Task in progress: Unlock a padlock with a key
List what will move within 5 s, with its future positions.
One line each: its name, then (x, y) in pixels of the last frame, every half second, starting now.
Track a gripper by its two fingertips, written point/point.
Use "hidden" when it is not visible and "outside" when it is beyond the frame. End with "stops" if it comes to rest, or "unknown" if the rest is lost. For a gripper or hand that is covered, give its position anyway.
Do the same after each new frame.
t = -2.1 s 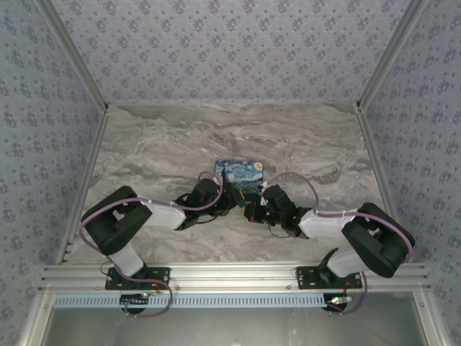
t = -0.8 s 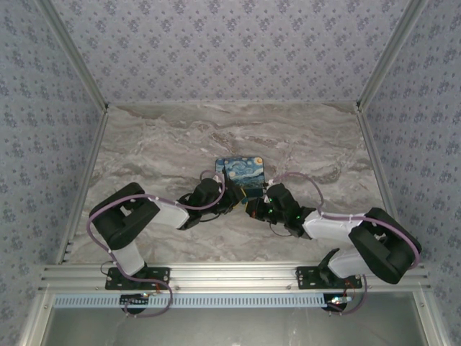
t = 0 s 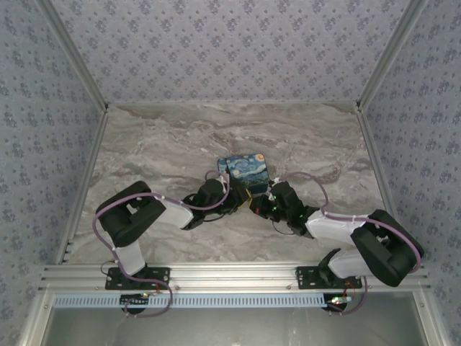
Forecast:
blue Starry Night tin box: (243, 175) (244, 174) (245, 174) (246, 174) (248, 174) (251, 174) (252, 174) stops
robot's left gripper: (247, 196)/(251, 192) (248, 195)/(250, 193) (247, 198)/(251, 194) (235, 202)/(243, 193) (226, 183)/(230, 178) (231, 190)/(238, 184) (244, 197)/(250, 192) (248, 196)/(253, 190) (250, 194)/(252, 191) stops
robot's right gripper: (249, 203)/(250, 203) (251, 202)/(252, 203) (254, 203)/(254, 203) (253, 203)/(254, 203) (252, 203)/(252, 204) (250, 203)/(251, 203) (250, 203)/(250, 203) (250, 203)/(250, 203) (250, 202)/(251, 202) (253, 199)/(258, 202) (258, 194)/(270, 192)

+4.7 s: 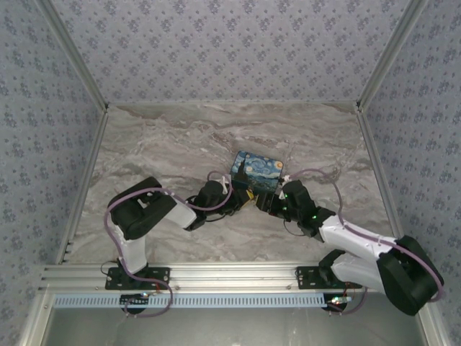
small silver key: (254, 202) (248, 203) hidden hidden hidden hidden hidden hidden (243, 198) (244, 202) (246, 207)
robot's left gripper: (251, 194)/(251, 193) (246, 192)/(246, 191) (243, 190)/(244, 190) (242, 191)/(243, 191) (243, 191)/(244, 190) (243, 190)/(244, 190) (243, 190)/(244, 189) (244, 188)/(244, 187) (243, 186)/(244, 185) (242, 193)/(242, 192) (243, 200)/(244, 200)
robot's right gripper: (257, 199)/(266, 201) (248, 202)/(259, 194) (247, 208)/(255, 199) (247, 208)/(257, 197) (248, 203)/(257, 194) (248, 201)/(256, 193) (247, 199)/(254, 191) (247, 196)/(250, 193) (247, 193)/(248, 193) (251, 198)/(261, 190) (272, 190)/(286, 189)

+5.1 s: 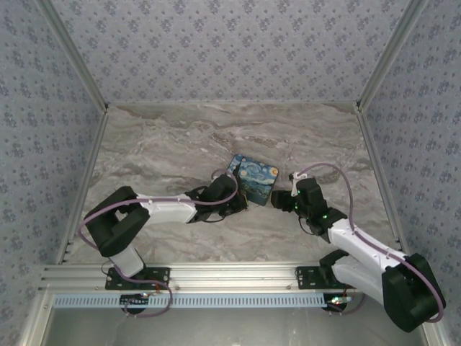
blue Starry Night tin box: (251, 180) (251, 180) (251, 180) (246, 180) (234, 180) stops
robot's left gripper: (244, 200)/(245, 200) (238, 197)/(249, 194) (199, 169)/(216, 161) (219, 167)/(232, 161) (205, 182)/(218, 176) (186, 176)/(204, 169) (190, 181)/(208, 175) (192, 180)/(210, 173) (192, 181)/(210, 174) (191, 182)/(210, 175) (189, 186)/(210, 179)
robot's right gripper: (274, 192)/(288, 191) (277, 189)/(293, 192) (271, 180)/(288, 187) (254, 168)/(271, 173) (232, 164)/(250, 162) (244, 181)/(264, 172) (243, 206)/(257, 197) (242, 205)/(251, 199) (242, 207)/(248, 203) (244, 205)/(246, 203) (249, 202)/(250, 201)

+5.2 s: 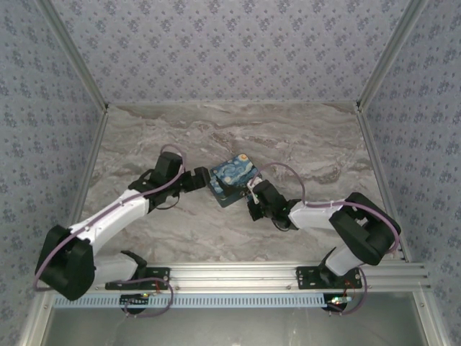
blue Starry Night tin box: (235, 180) (236, 180) (239, 178) (241, 176) (241, 174) (241, 172) (240, 172) (235, 170) (228, 172) (219, 175) (215, 175)
small blue padlock: (250, 197) (253, 196) (257, 193) (259, 189) (260, 186) (261, 182) (263, 179) (270, 179) (276, 183) (271, 194) (260, 204)
robot's left gripper: (184, 179)/(204, 173) (218, 170)/(234, 168) (229, 177)/(243, 174) (231, 176)/(245, 173) (232, 176)/(245, 172) (234, 176)/(247, 173) (236, 176)/(249, 174) (229, 179)/(242, 176) (214, 173)/(229, 169) (198, 167)/(215, 161) (182, 157)/(202, 152)
robot's right gripper: (251, 201)/(252, 201) (254, 200)/(255, 199) (256, 199)/(257, 198) (258, 196)/(259, 196) (258, 192)/(259, 192) (258, 185)/(259, 185) (259, 180)/(260, 180) (271, 181)/(272, 181) (276, 188)/(277, 188) (273, 196)/(274, 196) (258, 217)/(259, 217)

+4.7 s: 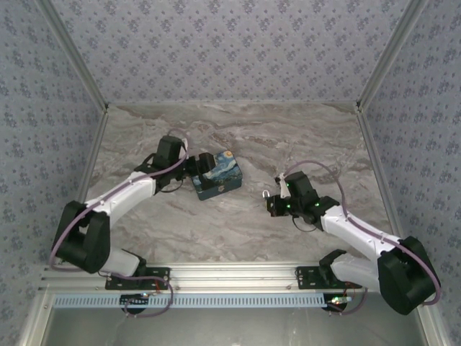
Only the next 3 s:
small blue padlock: (267, 200) (256, 206) (249, 211) stops
robot's left gripper: (193, 165)/(212, 159) (177, 165)/(198, 159) (167, 172)/(190, 167) (132, 174)/(158, 164) (107, 186)/(134, 175) (112, 187)/(138, 178) (116, 179)/(142, 172)
robot's right gripper: (267, 204)/(268, 203) (255, 219)/(256, 219) (250, 213)/(258, 214) (280, 184)/(295, 186) (321, 171)/(345, 181) (313, 170)/(337, 175) (306, 166)/(330, 167)

